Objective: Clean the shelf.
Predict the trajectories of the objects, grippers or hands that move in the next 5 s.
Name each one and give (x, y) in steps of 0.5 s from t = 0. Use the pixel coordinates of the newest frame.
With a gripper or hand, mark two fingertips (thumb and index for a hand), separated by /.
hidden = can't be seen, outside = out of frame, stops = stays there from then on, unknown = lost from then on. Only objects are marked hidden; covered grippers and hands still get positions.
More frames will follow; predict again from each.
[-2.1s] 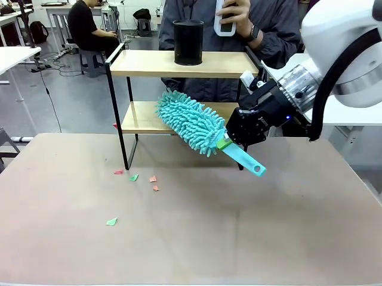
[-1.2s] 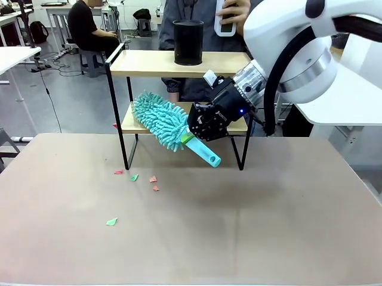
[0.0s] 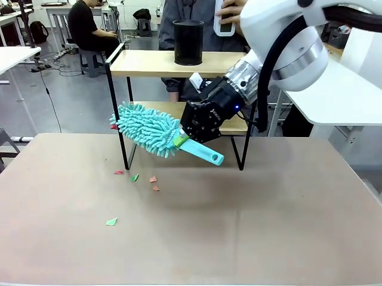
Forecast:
turquoise microfiber duster: (158, 133) (194, 149) (214, 154) (271, 126) (341, 103) (365, 118) (365, 137) (364, 138) (364, 138) (369, 68) (320, 132)
white digital clock: (225, 13) (225, 14) (224, 14) (224, 14) (224, 14) (223, 14) (219, 19) (211, 29) (186, 97) (182, 101) (181, 102)
red paper scrap: (114, 127) hidden (134, 164) stops
hand on the left: (178, 116)/(174, 125) (177, 116)/(173, 127) (177, 117)/(173, 128) (178, 119)/(173, 131) (178, 120)/(174, 133) (177, 120)/(173, 133) (176, 120)/(172, 133) (175, 120)/(170, 133) (169, 120)/(166, 133) (161, 120)/(158, 133) (156, 119)/(152, 132)
hand on the right: (233, 9)/(221, 7) (232, 9)/(221, 7) (232, 10)/(221, 8) (232, 10)/(221, 8) (231, 10)/(220, 8) (230, 10)/(219, 8) (224, 12)/(214, 14) (205, 30)/(198, 38) (184, 81)/(175, 92) (175, 92)/(164, 100) (188, 89)/(191, 96)
robot's left gripper: outside outside outside outside outside outside outside outside outside outside (11, 131)/(45, 141)
robot's right gripper: (178, 147)/(175, 145) (228, 163)/(226, 160) (261, 162)/(260, 158) (297, 141)/(297, 137) outside outside outside outside outside outside outside

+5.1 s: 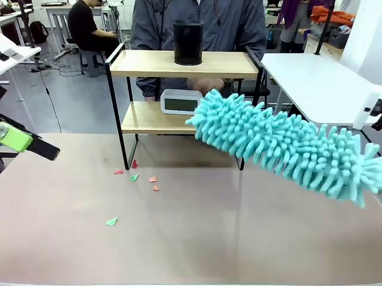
turquoise microfiber duster: (307, 153) (295, 167) (266, 206) (268, 217) (260, 218) (247, 213) (239, 211) (239, 212) (239, 213) (201, 190) (139, 151)
hand on the right: (192, 88)/(198, 95) (244, 114)/(247, 126) (249, 124)/(252, 137) outside outside outside outside outside outside outside outside
robot's left gripper: (23, 144)/(56, 153) (33, 148)/(68, 157) (103, 173)/(124, 183) (126, 188)/(140, 200) (141, 214)/(152, 223) (157, 222)/(167, 232) (158, 230)/(168, 238) (165, 245)/(169, 247) (167, 247)/(169, 248) (161, 248)/(163, 248) (96, 223)/(101, 224)
robot's right gripper: outside (378, 197)/outside (343, 199)/(346, 196) (349, 212)/(353, 211) (343, 201)/(347, 199) (324, 197)/(327, 195) (315, 200)/(318, 198) (316, 199)/(320, 197) (308, 199)/(330, 186) (311, 178)/(339, 157) (367, 147)/outside

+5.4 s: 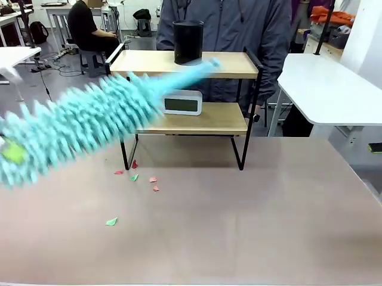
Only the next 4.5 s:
turquoise microfiber duster: (90, 119) (26, 63) (18, 93) (29, 119) (29, 118) (32, 116) (56, 85) (109, 15) (167, 29) (170, 30)
hand on the left: outside outside (139, 116)/(139, 128) (84, 101)/(91, 111) (63, 86)/(71, 94) (70, 88)/(74, 94) (87, 75)/(91, 81) (119, 44)/(122, 49) (174, 79)/(177, 82) (177, 80)/(181, 80)
hand on the right: (248, 117)/(251, 125) (246, 118)/(248, 127) (242, 119)/(244, 129) (239, 118)/(241, 128) (238, 117)/(240, 127) (238, 117)/(239, 127) (235, 117)/(237, 127) (229, 114)/(230, 125) stops
robot's left gripper: (25, 161)/(32, 164) outside outside (14, 132)/(15, 138) (13, 132)/(14, 138) (4, 121)/(11, 148) outside/(9, 143) (25, 112)/(41, 145) (105, 132)/(111, 162) (109, 132)/(114, 163)
robot's right gripper: (369, 148)/outside (370, 144)/outside (369, 145)/outside (369, 145)/outside (369, 145)/outside (369, 145)/outside (369, 145)/outside (369, 145)/outside (287, 163)/(299, 133) (275, 162)/(285, 132)

